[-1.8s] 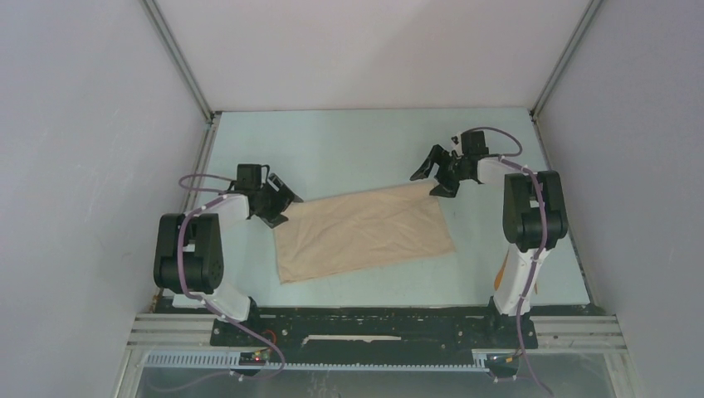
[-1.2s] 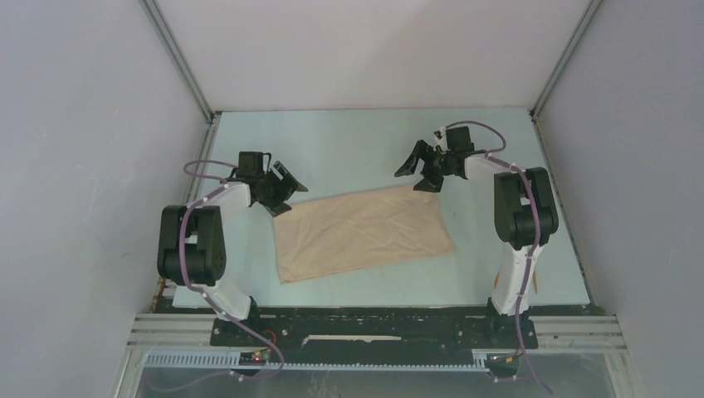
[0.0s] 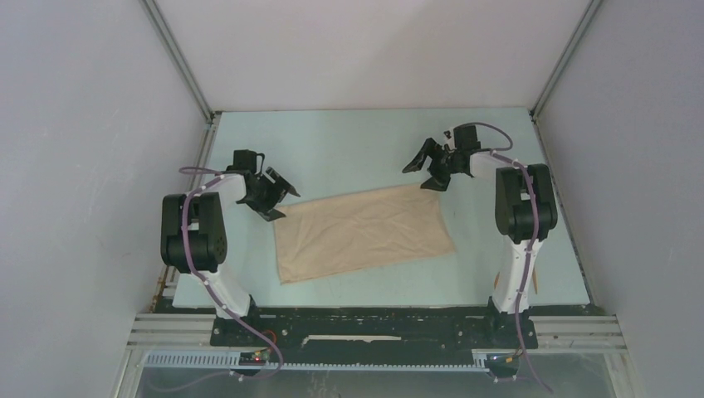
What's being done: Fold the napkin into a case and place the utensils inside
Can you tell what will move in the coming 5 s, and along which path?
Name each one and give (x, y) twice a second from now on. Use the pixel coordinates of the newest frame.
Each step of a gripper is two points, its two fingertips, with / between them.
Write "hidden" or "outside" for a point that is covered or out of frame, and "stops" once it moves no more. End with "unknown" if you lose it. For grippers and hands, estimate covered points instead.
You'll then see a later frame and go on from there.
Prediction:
robot's left gripper: (283, 215)/(297, 196) (288, 209)/(305, 192) (282, 230)/(302, 215) (293, 253)/(314, 239) (275, 262)/(297, 246) (291, 274)/(312, 260) (280, 283)/(302, 266) (284, 288)/(307, 272) (277, 268)/(302, 253) (288, 235)/(314, 228) (291, 241)/(317, 237)
robot's right gripper: (406, 171)/(421, 185) (406, 182)/(426, 193) (427, 204)/(449, 215) (412, 215)/(430, 226) (434, 216)/(453, 231) (412, 228)/(430, 241) (435, 227)/(454, 243) (419, 236)/(438, 251) (433, 232)/(456, 245) (427, 219)/(452, 222) (426, 226)/(445, 226)

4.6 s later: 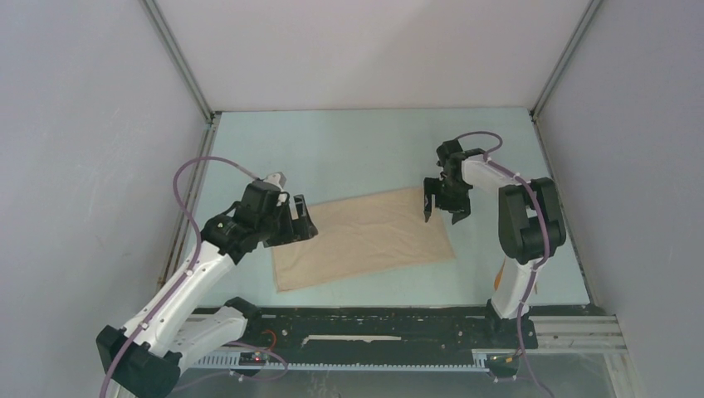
beige cloth napkin: (361, 237) (359, 238) (364, 237) (408, 230) (393, 234) (380, 236) (373, 236) stops
robot's right gripper: (427, 220)/(451, 222) (426, 226)/(443, 226) (432, 224)/(432, 224) (480, 218)/(480, 218) (432, 217)/(432, 217) (377, 233)/(377, 233) (358, 239)/(358, 239) (348, 237)/(348, 237) (346, 241)/(346, 241) (344, 239)/(344, 239) (332, 243)/(344, 238)

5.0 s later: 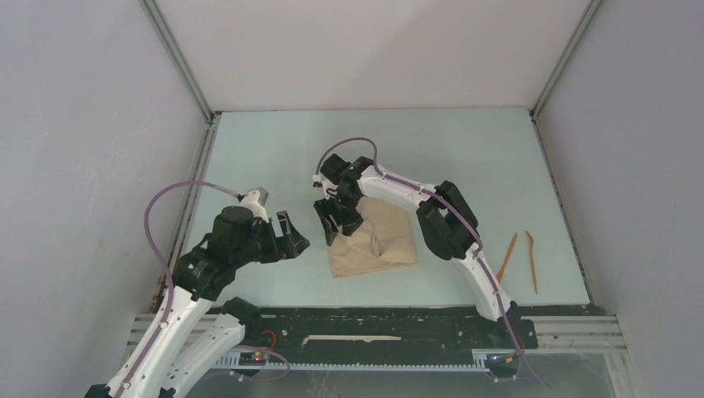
robot's left gripper: (283, 246)/(308, 242) (301, 246)/(323, 239) (312, 242)/(332, 234) (310, 244)/(329, 236) (294, 239)/(315, 230) (310, 233)/(321, 228) (319, 208)/(334, 203) (322, 212)/(332, 209) (327, 209)/(328, 208) stops
robot's right gripper: (330, 242)/(345, 237) (367, 216)/(384, 220) (364, 223)/(378, 228) (349, 232)/(362, 235) (328, 257)/(342, 257) (379, 240)/(397, 240) (393, 241)/(411, 241) stops

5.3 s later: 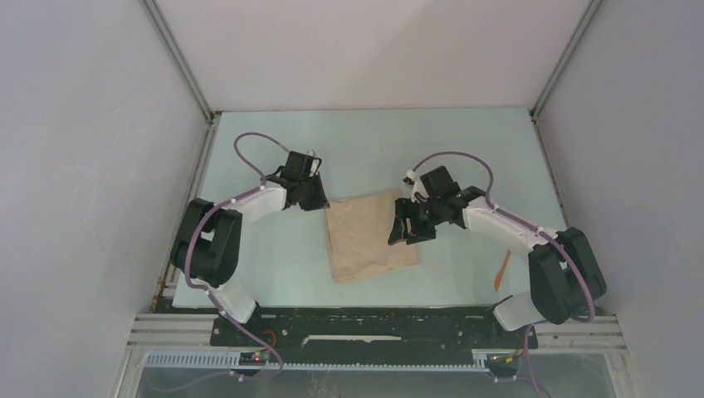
robot's left gripper: (327, 205)/(328, 205) (328, 203)/(328, 203) (328, 199)/(328, 199) (318, 221)/(331, 218) (332, 269)/(336, 267) (335, 272)/(340, 270) (336, 270)/(343, 267) (340, 267)/(341, 266) (336, 271)/(337, 270) (335, 275)/(338, 274) (323, 273)/(338, 268)

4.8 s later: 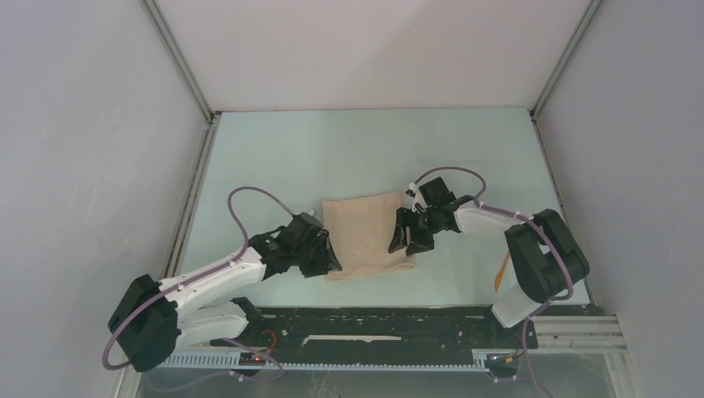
robot's left gripper: (328, 271)/(340, 268) (326, 275)/(335, 273) (334, 274)/(336, 273) (327, 276)/(334, 275) (342, 263)/(344, 263) (340, 272)/(340, 272) (337, 273)/(341, 273) (341, 229)/(349, 227) (328, 235)/(340, 231) (325, 217)/(335, 211) (325, 204)/(336, 198)
robot's right gripper: (390, 250)/(405, 252) (388, 250)/(403, 252) (390, 249)/(405, 251) (386, 252)/(401, 254) (384, 257)/(398, 259) (395, 259)/(410, 262) (398, 263)/(413, 266) (385, 227)/(401, 231) (392, 226)/(406, 233) (384, 200)/(397, 208) (383, 188)/(396, 195)

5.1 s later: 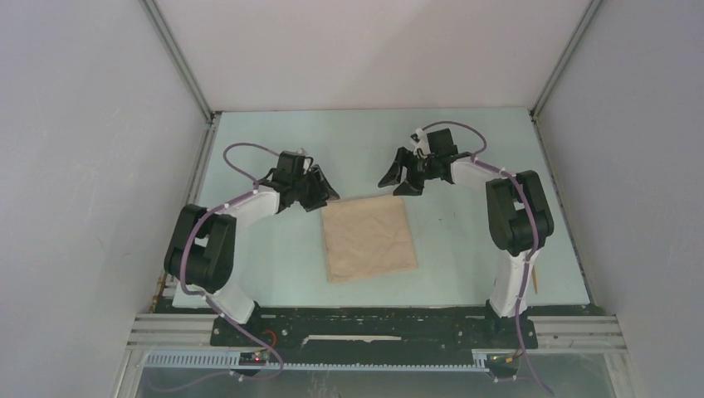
beige cloth napkin: (368, 237) (363, 235) (363, 235) (362, 235) (361, 235) (361, 235) (361, 235) (361, 235) (368, 224) (376, 212) (376, 212)
robot's left gripper: (326, 203)/(338, 196) (321, 206)/(332, 199) (335, 215)/(348, 209) (318, 227)/(333, 221) (328, 257)/(343, 252) (320, 253)/(335, 247) (314, 249)/(328, 242) (312, 249)/(326, 243) (311, 228)/(326, 221) (318, 218)/(334, 210) (319, 227)/(337, 226)
robot's right gripper: (380, 185)/(393, 193) (391, 179)/(404, 187) (370, 196)/(384, 202) (388, 208)/(404, 214) (377, 240)/(391, 245) (398, 237)/(415, 241) (404, 261)/(414, 265) (405, 263)/(406, 263) (422, 239)/(422, 239) (419, 174)/(439, 169) (413, 214)/(432, 215)

